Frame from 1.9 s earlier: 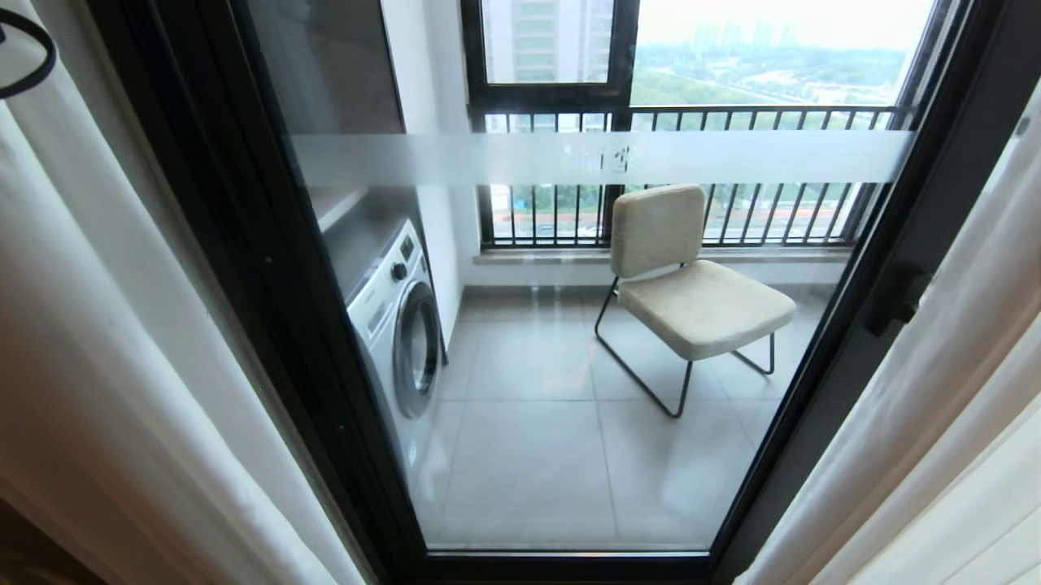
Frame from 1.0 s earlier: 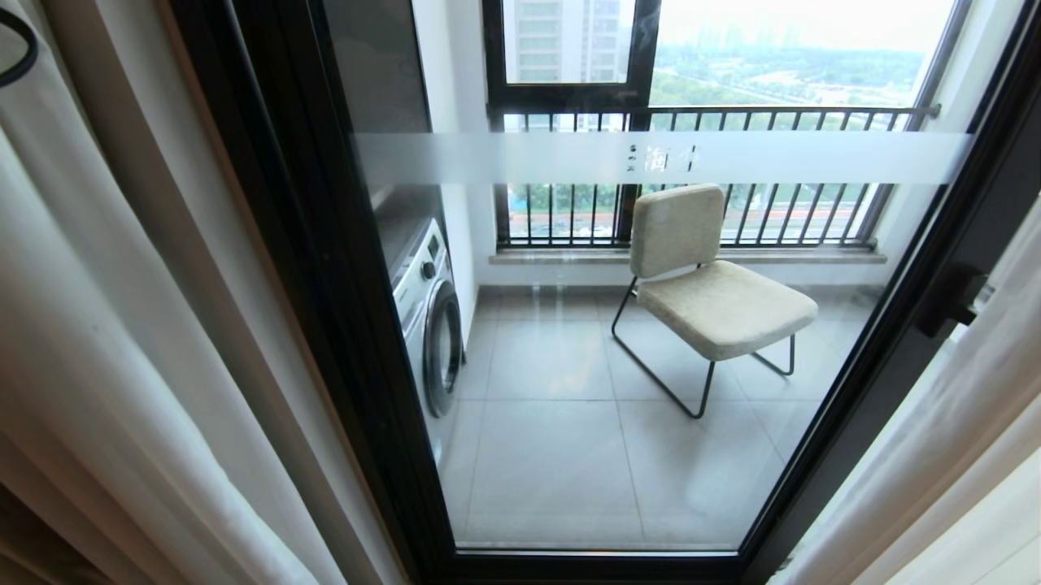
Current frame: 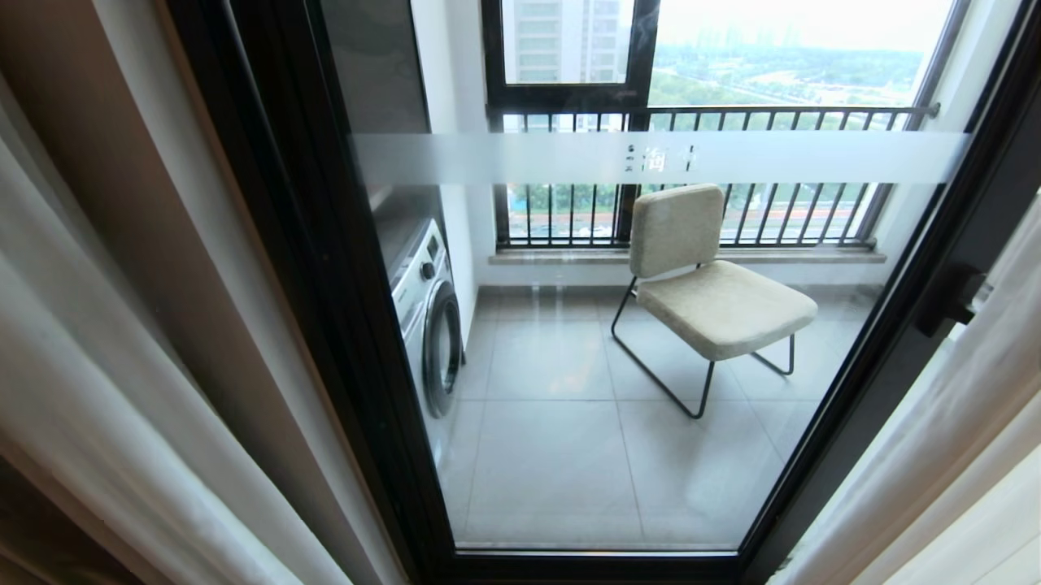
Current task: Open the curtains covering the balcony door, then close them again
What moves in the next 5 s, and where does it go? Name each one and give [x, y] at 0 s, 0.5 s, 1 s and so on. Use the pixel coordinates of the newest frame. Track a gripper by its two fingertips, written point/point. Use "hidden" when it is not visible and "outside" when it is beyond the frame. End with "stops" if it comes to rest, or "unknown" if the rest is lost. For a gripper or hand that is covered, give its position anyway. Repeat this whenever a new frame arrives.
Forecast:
white sheer curtain: [111, 409] [89, 462] [71, 493] [74, 480] [90, 445] [99, 427] [105, 416] [90, 441] [94, 436] stops

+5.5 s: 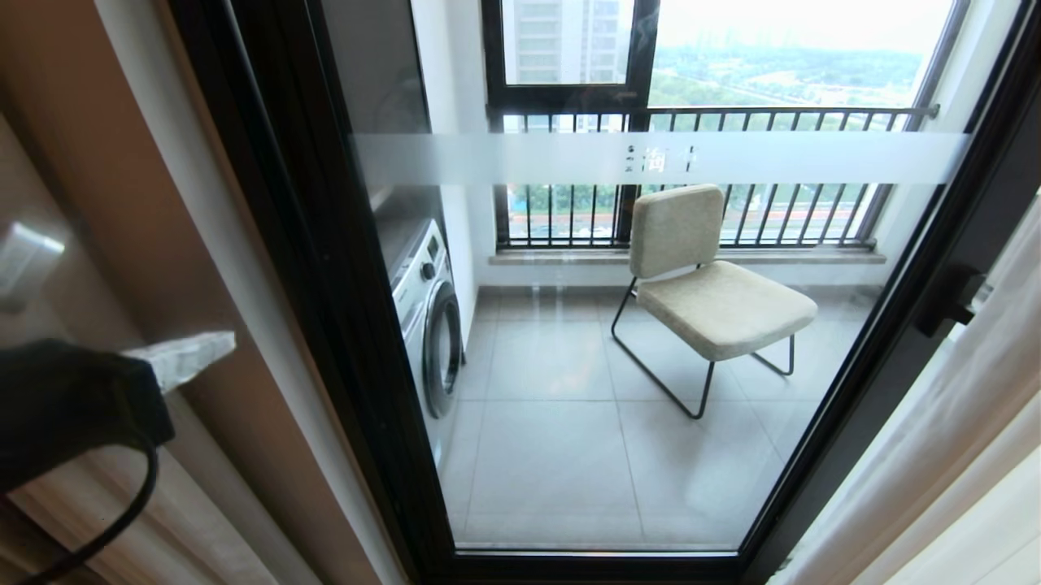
left gripper: [233, 340]/[59, 245] [149, 456]/[0, 384] [115, 572]/[0, 536] outside outside outside outside outside outside outside outside

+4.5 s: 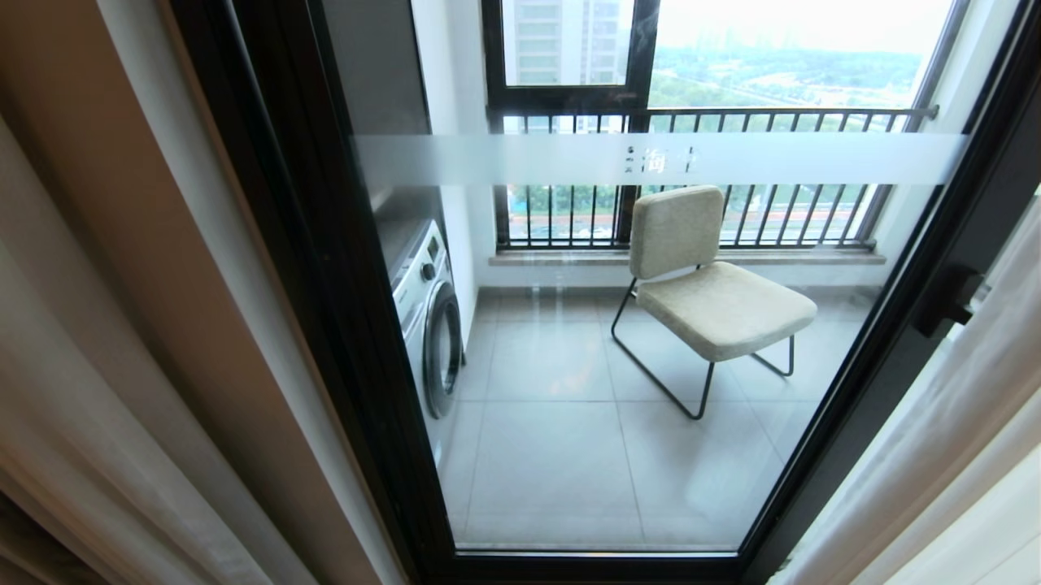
white sheer curtain: [98, 422] [98, 422] [98, 422] [92, 437] [80, 464] [70, 487] [62, 500] stops
white sheer curtain: [960, 463] [960, 463] [960, 463] [950, 439] [933, 393] [907, 350] [889, 330] stops

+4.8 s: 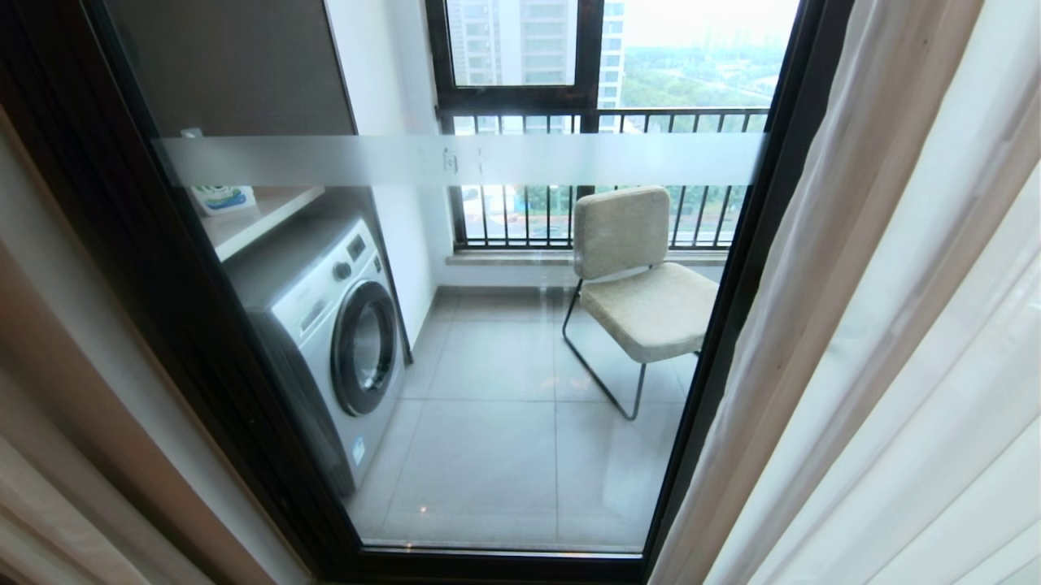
right gripper: outside outside outside outside outside [936, 165]/[1012, 130] [884, 111]/[972, 82] [846, 74]/[929, 48] [852, 47]/[865, 41] [851, 19]/[860, 13] outside

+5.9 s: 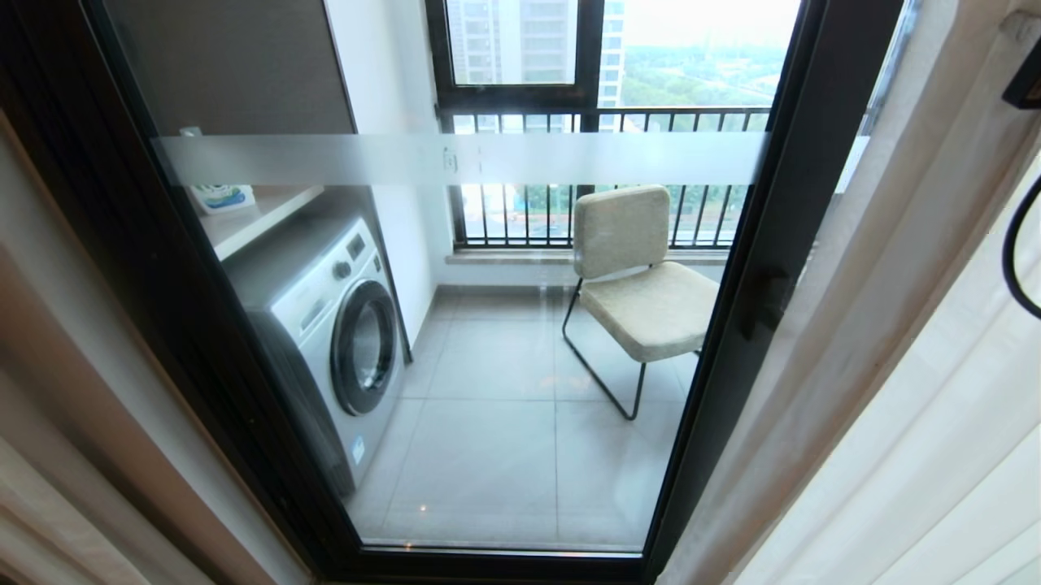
white sheer curtain: [65, 497] [65, 497] [65, 497] [65, 497] [65, 497] [65, 497] [64, 500] [60, 508] [52, 520] [44, 533] [36, 542]
white sheer curtain: [914, 351] [925, 355] [930, 359] [930, 359] [930, 360] [930, 360] [928, 361] [922, 363] [919, 366] [925, 373] [931, 382]

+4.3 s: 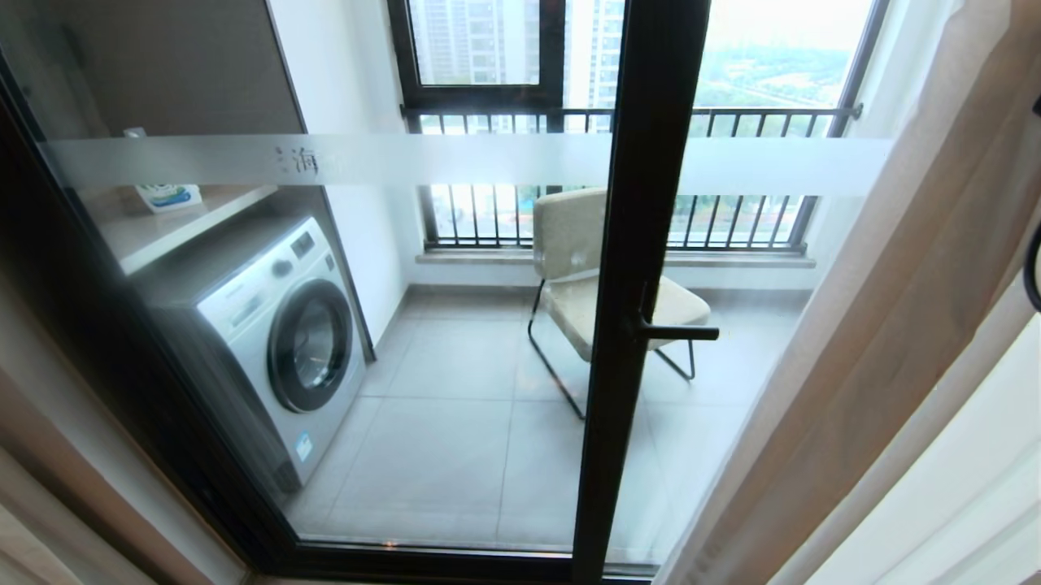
white sheer curtain: [47, 528] [40, 538] [32, 547] [24, 556] [17, 565] [11, 572] hidden hidden hidden hidden hidden
white sheer curtain: [922, 369] [928, 377] [935, 387] [941, 396] [944, 404] [946, 412] [946, 415] [946, 413] [947, 416] [951, 428] [961, 441]

